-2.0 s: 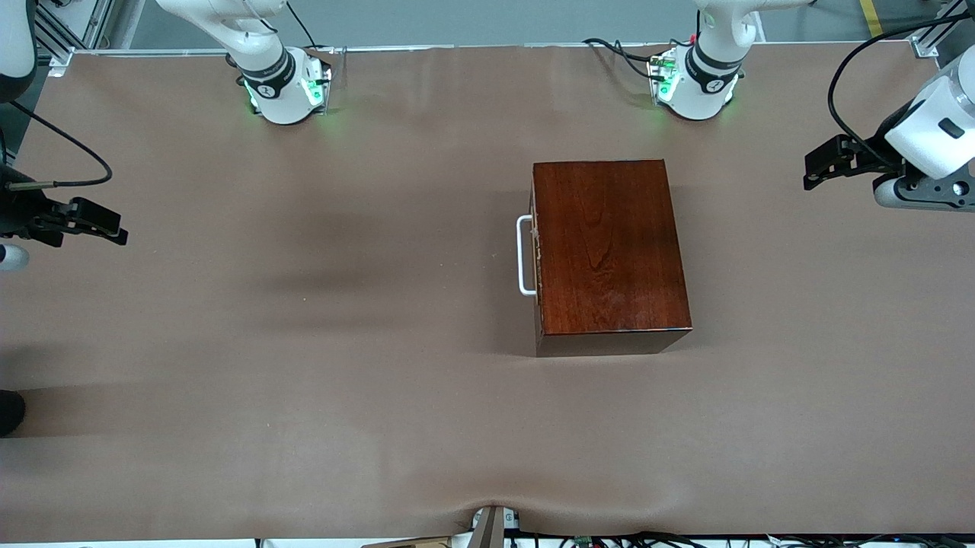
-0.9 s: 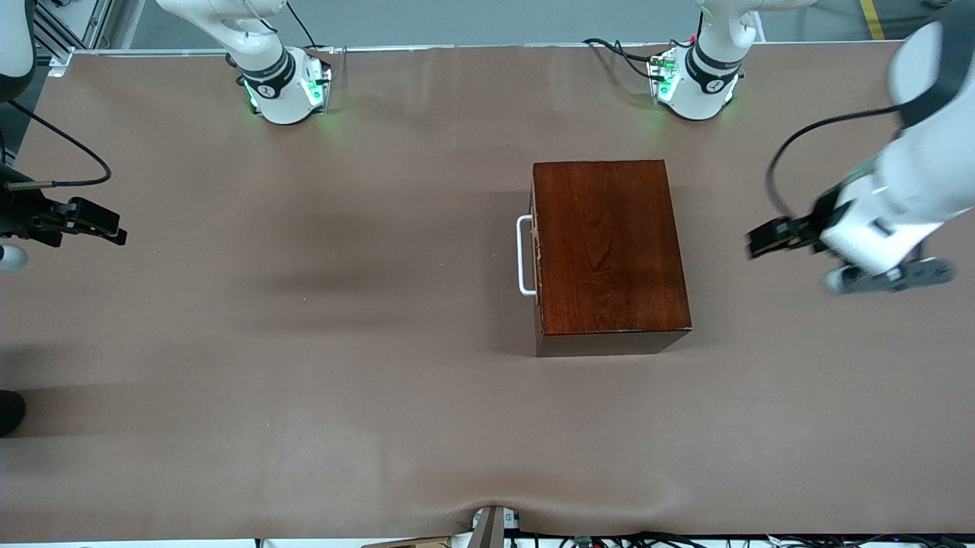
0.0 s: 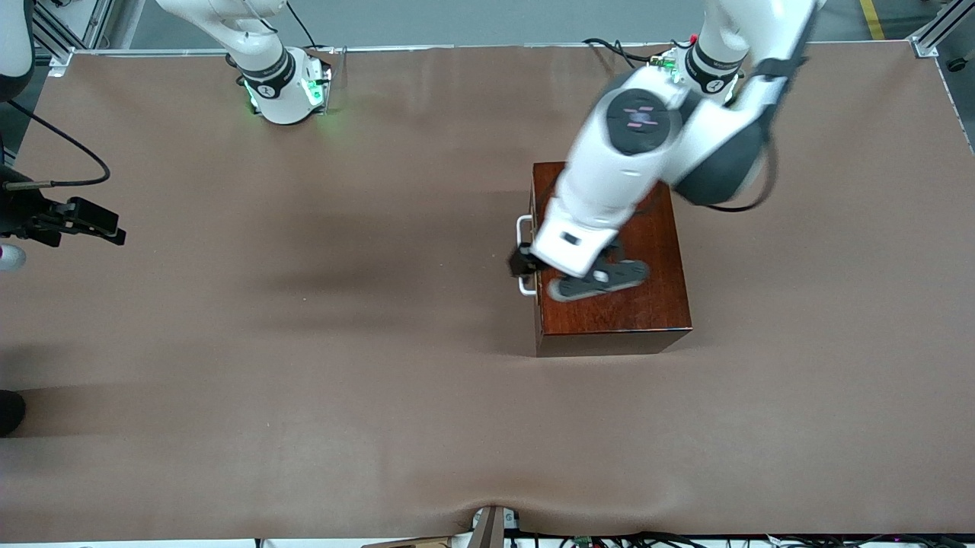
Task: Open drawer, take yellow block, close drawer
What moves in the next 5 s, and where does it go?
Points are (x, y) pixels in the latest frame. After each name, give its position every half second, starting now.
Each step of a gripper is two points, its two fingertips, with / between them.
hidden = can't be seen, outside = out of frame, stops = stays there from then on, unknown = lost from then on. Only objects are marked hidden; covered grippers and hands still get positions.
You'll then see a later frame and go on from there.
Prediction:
wooden drawer with white handle: (588, 257) (588, 257) (588, 257) (588, 257) (588, 257) (576, 257) (552, 258) (529, 259) (518, 260) stops
yellow block: hidden hidden hidden hidden hidden (550, 286) (530, 286) (508, 287) (495, 289) stops
robot's left gripper: (521, 279)/(572, 268) (466, 265)/(514, 261) (466, 262)/(510, 260) (482, 260)/(524, 257) (478, 264)/(520, 259) (463, 265)/(505, 260) (441, 264)/(483, 260) (409, 262)/(453, 261) (385, 257)/(430, 259) (410, 296)/(459, 292) (558, 354)/(605, 333)
robot's right gripper: (61, 241)/(121, 239) (61, 241)/(120, 239) (61, 241)/(120, 239) (61, 241)/(120, 239) (61, 241)/(120, 239) (61, 241)/(120, 239) (61, 241)/(120, 239) (59, 241)/(119, 239) (59, 241)/(119, 239) (59, 241)/(119, 239) (122, 211)/(177, 226)

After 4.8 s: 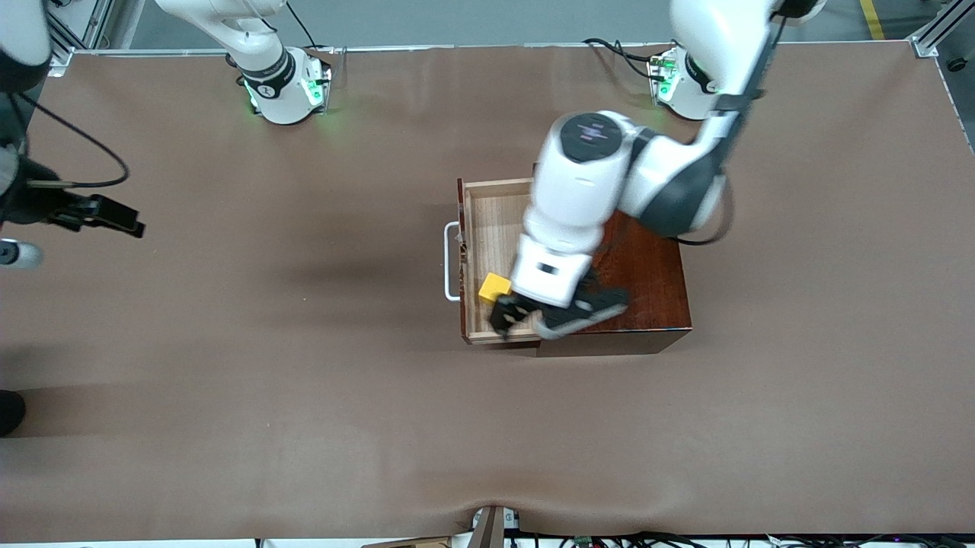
yellow block: (495, 289) (495, 289) (495, 289) (495, 289) (495, 289) (495, 289) (497, 292) (499, 288) (501, 280) (502, 251) (412, 231)
robot's left gripper: (508, 340)/(556, 322) (659, 362)/(709, 340) (752, 267)/(813, 264) (788, 182)/(853, 187) (798, 176)/(863, 182) (806, 171)/(870, 175) (802, 171)/(866, 175) (797, 173)/(860, 177) (788, 177)/(849, 180) (785, 187)/(843, 181) (724, 220)/(773, 201)
robot's right gripper: (84, 225)/(142, 231) (238, 182)/(279, 218) (394, 203)/(400, 252) (462, 223)/(447, 269) (499, 250)/(477, 292) (508, 262)/(488, 301) (508, 270)/(488, 309) (510, 274)/(498, 300) (511, 274)/(501, 297) (515, 243)/(508, 270) (423, 210)/(435, 236)

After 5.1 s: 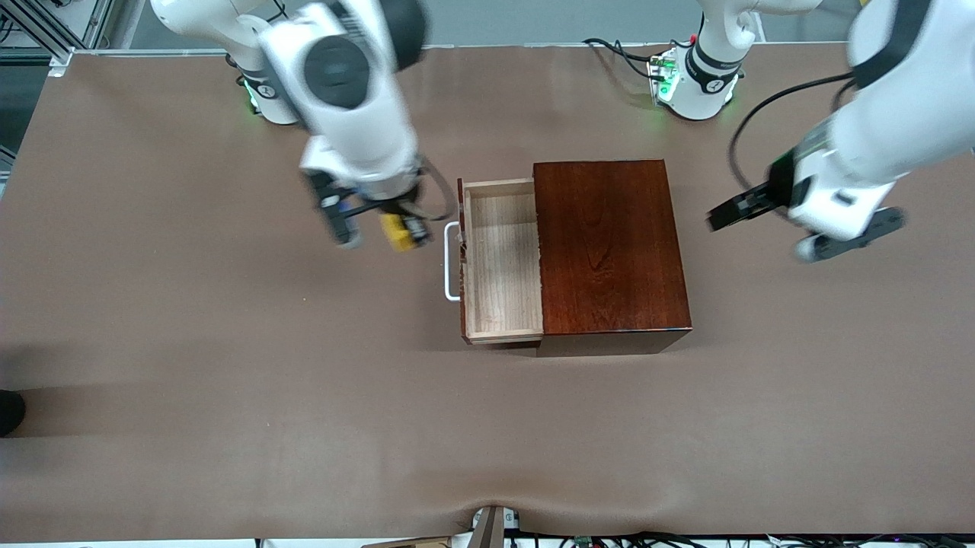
wooden drawer with white handle: (518, 260) (518, 260) (518, 260) (518, 260) (518, 260) (518, 260) (520, 260) (540, 259) (572, 257) (584, 257) (588, 257)
yellow block: (401, 230) (249, 231) (182, 253) (193, 268) (216, 268) (235, 265) stops
robot's left gripper: (712, 225)/(761, 205) (599, 255)/(641, 224) (499, 280)/(530, 245) (442, 271)/(457, 231) (444, 283)/(444, 242) (445, 282)/(446, 242) (454, 275)/(455, 234) (473, 274)/(476, 234) (509, 277)/(508, 236) (532, 285)/(530, 243) (531, 284)/(529, 242)
robot's right gripper: (405, 212)/(420, 238) (246, 213)/(270, 231) (168, 242)/(194, 248) (182, 262)/(205, 263) (204, 262)/(225, 262) (227, 257)/(248, 259) (231, 254)/(251, 257) (224, 257)/(257, 260) (189, 262)/(228, 265) (113, 244)/(164, 245) (72, 201)/(126, 209)

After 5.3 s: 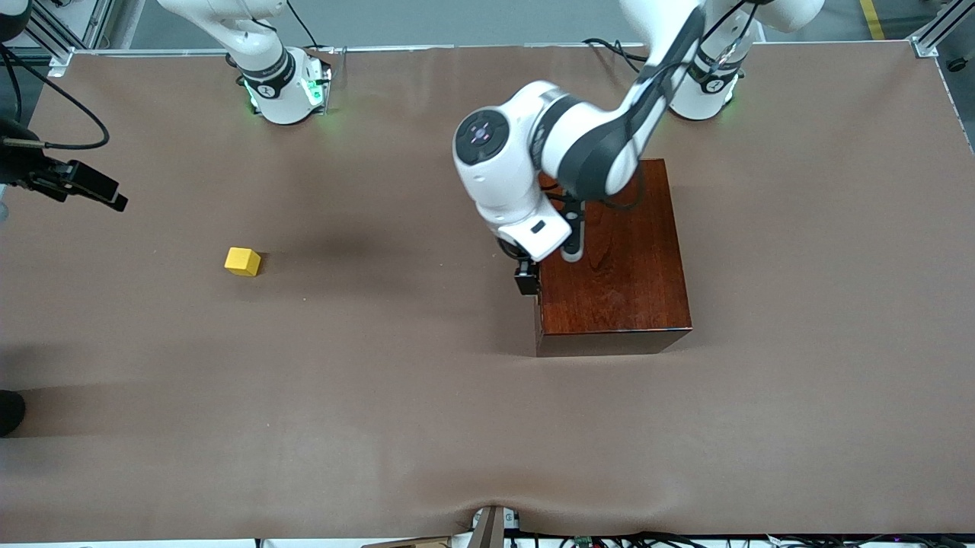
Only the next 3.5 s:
robot's left gripper: (538, 289)/(541, 245) (647, 336)/(653, 284) (800, 345)/(810, 290) (833, 286)/(863, 244) (802, 215)/(858, 198) (781, 188)/(846, 187) (785, 179)/(851, 182) (787, 187)/(852, 189)

